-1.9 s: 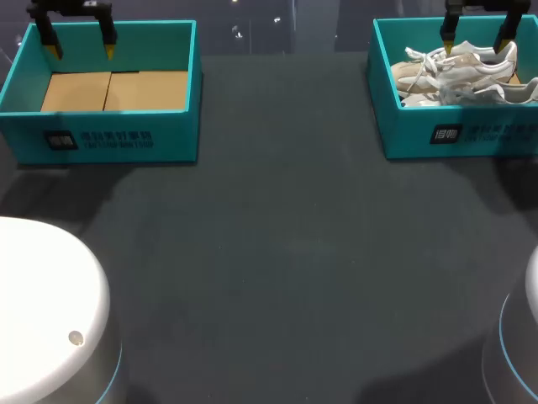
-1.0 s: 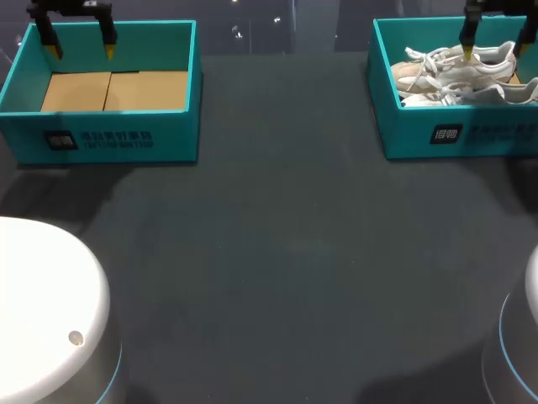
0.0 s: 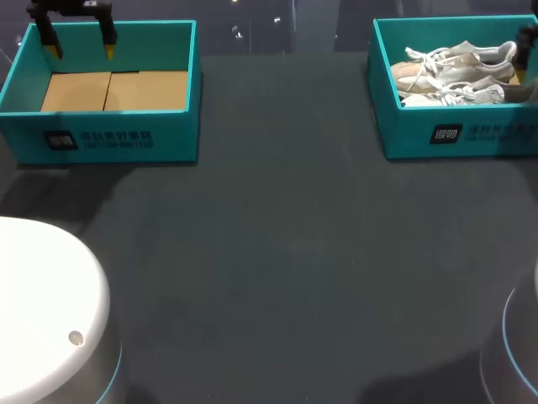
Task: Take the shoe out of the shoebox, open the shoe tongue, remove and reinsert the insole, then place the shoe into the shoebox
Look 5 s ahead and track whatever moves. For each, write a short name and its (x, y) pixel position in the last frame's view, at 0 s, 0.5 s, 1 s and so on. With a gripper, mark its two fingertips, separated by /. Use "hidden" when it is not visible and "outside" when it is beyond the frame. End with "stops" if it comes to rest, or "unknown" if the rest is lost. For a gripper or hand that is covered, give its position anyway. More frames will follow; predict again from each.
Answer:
white sneaker: (472, 108) (472, 108) (472, 108) (472, 108) (472, 108) (472, 108) (472, 108) (474, 106) (475, 102) (475, 89) (479, 70)
robot's right gripper: (520, 81)/outside (530, 86)/outside (529, 91)/outside (525, 98)/outside (522, 104)/outside (518, 108)/outside (519, 112)/outside (529, 115)/outside (532, 113)/outside (536, 101)/outside outside

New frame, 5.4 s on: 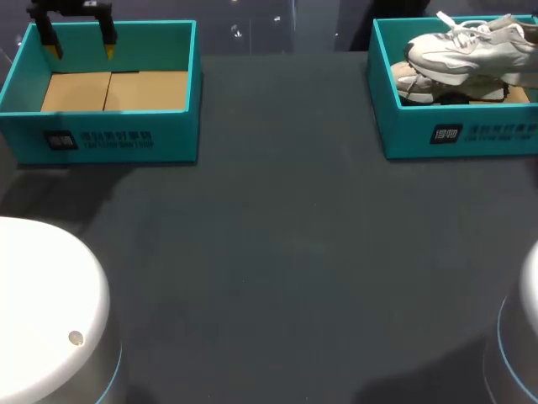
white sneaker: (483, 54) (468, 44) (453, 34) (414, 51) (360, 85) (343, 112) (340, 118) (328, 159) (315, 201) (304, 228) (293, 236)
robot's right gripper: outside outside outside (495, 40)/(505, 38) (444, 82)/(454, 81) (422, 117)/(432, 117) (423, 119)/(433, 119) (414, 154)/(423, 154) (399, 198)/(408, 198) (387, 221)/(396, 221) (376, 225)/(386, 224)

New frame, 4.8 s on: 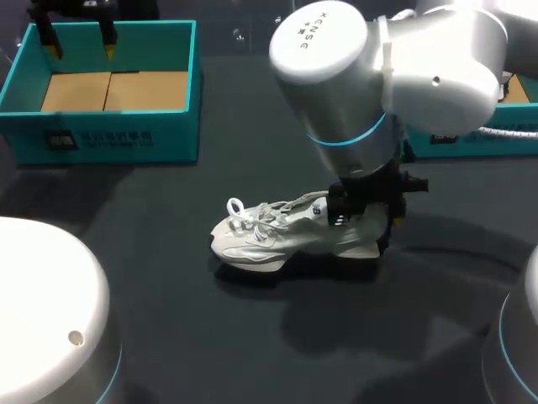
white sneaker: (300, 232) (289, 245) (283, 262) stops
robot's right gripper: (384, 222)/(393, 222) (368, 234)/(377, 234) (362, 248)/(371, 247) (362, 254)/(370, 254) (365, 262)/(373, 262) (366, 265)/(375, 265) (365, 262)/(374, 263) (357, 262)/(374, 263) (342, 253)/(376, 255) (334, 235)/(383, 228) (345, 233)/(389, 212)

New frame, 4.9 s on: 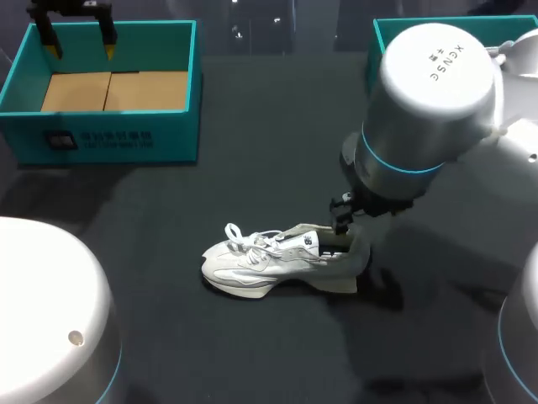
robot's right gripper: (341, 232)/(387, 214) (351, 229)/(393, 209) (368, 224)/(401, 196) (399, 234)/(416, 201) (413, 237)/(424, 202) (419, 247)/(427, 208) (418, 256)/(424, 215) (421, 274)/(423, 230) (424, 271)/(426, 230) (412, 273)/(416, 234) (392, 272)/(396, 233)

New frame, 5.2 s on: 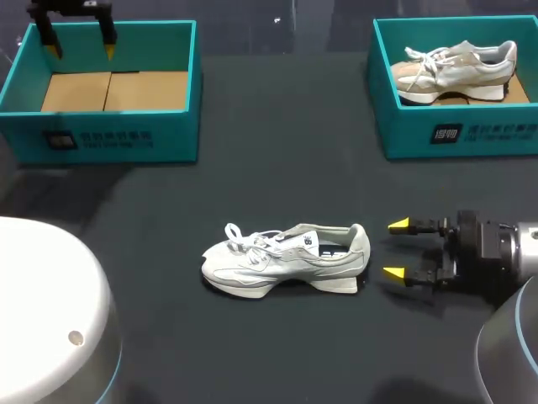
robot's left gripper: (65, 57)/(109, 57) (65, 57)/(109, 57) (65, 57)/(109, 57) (65, 57)/(109, 57) (65, 57)/(109, 57) (65, 57)/(109, 57) (65, 57)/(109, 57) (65, 57)/(109, 57) (65, 57)/(109, 57) (84, 69)/(132, 68) (115, 96)/(165, 94)
robot's right gripper: (385, 271)/(389, 234) (372, 274)/(376, 236) (358, 277)/(361, 239) (348, 280)/(351, 242) (341, 280)/(343, 242) (335, 280)/(336, 241) (335, 278)/(334, 245) (338, 277)/(337, 243) stops

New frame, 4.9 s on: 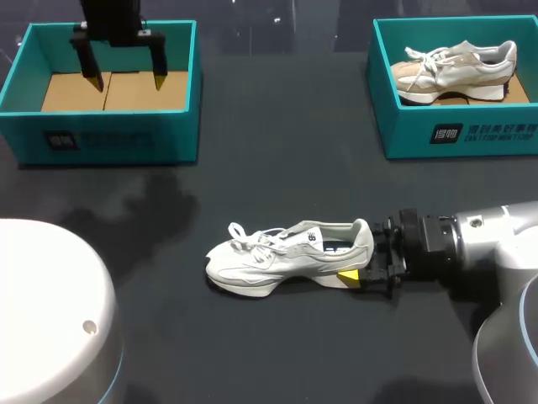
robot's left gripper: (107, 89)/(157, 87) (147, 119)/(199, 119) (180, 144)/(232, 145) (213, 169)/(265, 172) (241, 193)/(293, 198) (242, 195)/(294, 201) (264, 213)/(314, 217) (282, 222)/(329, 225) (285, 227)/(330, 232) (283, 232)/(326, 240) (279, 238)/(313, 249)

